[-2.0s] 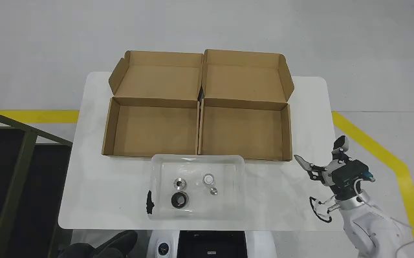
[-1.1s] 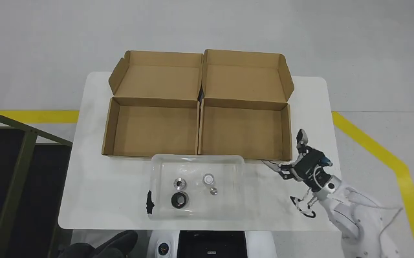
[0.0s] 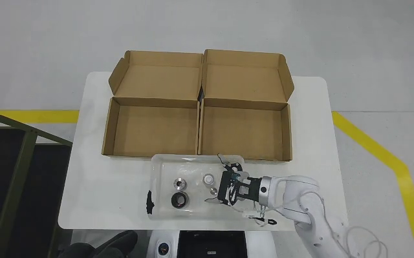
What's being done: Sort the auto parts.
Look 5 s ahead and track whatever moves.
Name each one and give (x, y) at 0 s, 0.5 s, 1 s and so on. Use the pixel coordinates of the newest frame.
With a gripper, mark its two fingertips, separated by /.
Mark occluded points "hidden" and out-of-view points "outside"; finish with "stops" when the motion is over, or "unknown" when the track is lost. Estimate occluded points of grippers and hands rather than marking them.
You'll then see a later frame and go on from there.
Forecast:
small white bottle: (208, 179) (208, 179) (208, 179) (207, 179) (202, 174) (207, 156) (214, 138) (219, 121) (215, 117) stops
robot's right gripper: (206, 203)/(217, 157) (200, 208)/(208, 162) (200, 193)/(206, 167) (200, 186)/(203, 172) (195, 180)/(199, 166) (195, 164)/(200, 148) (209, 141)/(215, 127) (213, 122)/(221, 111) (208, 118)/(216, 108) (208, 119)/(216, 110) (201, 132)/(225, 102)

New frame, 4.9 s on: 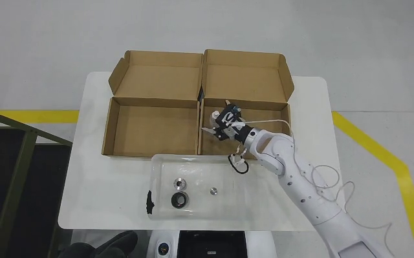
small silver metal part: (213, 191) (213, 191) (213, 191) hidden hidden hidden hidden hidden hidden hidden (226, 137)
robot's right gripper: (202, 131)/(225, 103) (203, 149)/(224, 109) (201, 188)/(212, 140) (206, 207)/(210, 161) (212, 208)/(213, 165) (214, 206)/(213, 173) (208, 193)/(208, 190) (198, 183)/(198, 179) (210, 162)/(211, 158) (218, 150)/(220, 146) (223, 138)/(224, 135)

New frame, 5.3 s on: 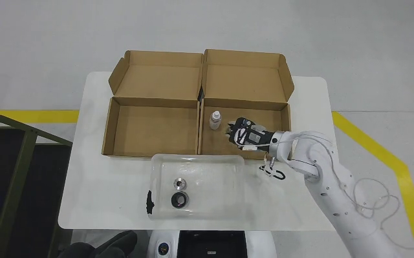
robot's right gripper: (227, 132)/(228, 129) (230, 126)/(231, 124) (228, 130)/(232, 121) (224, 139)/(240, 108) (212, 160)/(228, 120) (191, 198)/(198, 154) (186, 194)/(189, 168) (187, 190)/(189, 169) (183, 191)/(184, 170) (178, 194)/(179, 172) (176, 189)/(177, 176)

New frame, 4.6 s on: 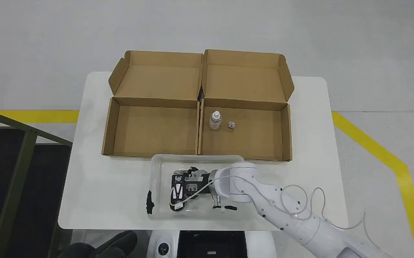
hollow silver metal cylinder: hidden hidden (174, 175) (179, 161) (184, 150) (189, 139) (195, 128) (184, 126) (174, 123) hidden hidden
robot's right gripper: (177, 194)/(178, 172) (175, 189)/(176, 177) (170, 181)/(172, 169) (173, 168)/(176, 154) (183, 149)/(189, 135) (189, 137)/(195, 124) (187, 133)/(194, 119) (177, 130)/(183, 117) (168, 127)/(174, 116) (170, 125)/(175, 115) (175, 128)/(179, 118)

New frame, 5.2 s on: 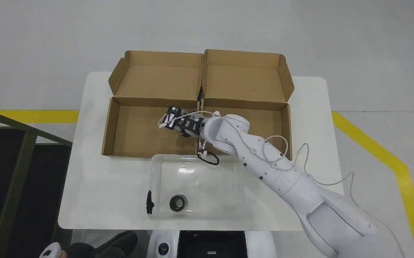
robot's right gripper: (175, 125)/(180, 115) (177, 125)/(181, 115) (178, 123)/(183, 110) (162, 129)/(167, 114) (158, 158)/(162, 139) (166, 194)/(167, 173) (176, 211)/(175, 188) (183, 214)/(181, 190) (181, 217)/(178, 187) (177, 217)/(173, 187) (171, 207)/(169, 188)

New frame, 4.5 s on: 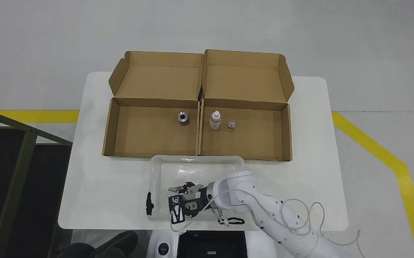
black ring bushing: hidden hidden hidden (172, 167) (174, 146) (172, 134) (171, 131) hidden hidden hidden hidden
robot's right gripper: (177, 217)/(173, 187) (171, 207)/(169, 188) (169, 195)/(169, 176) (167, 178)/(170, 158) (170, 152)/(175, 133) (165, 144)/(171, 126) (163, 142)/(169, 124) (169, 141)/(173, 125) (173, 141)/(176, 125) (176, 143)/(179, 124) (173, 143)/(177, 119)

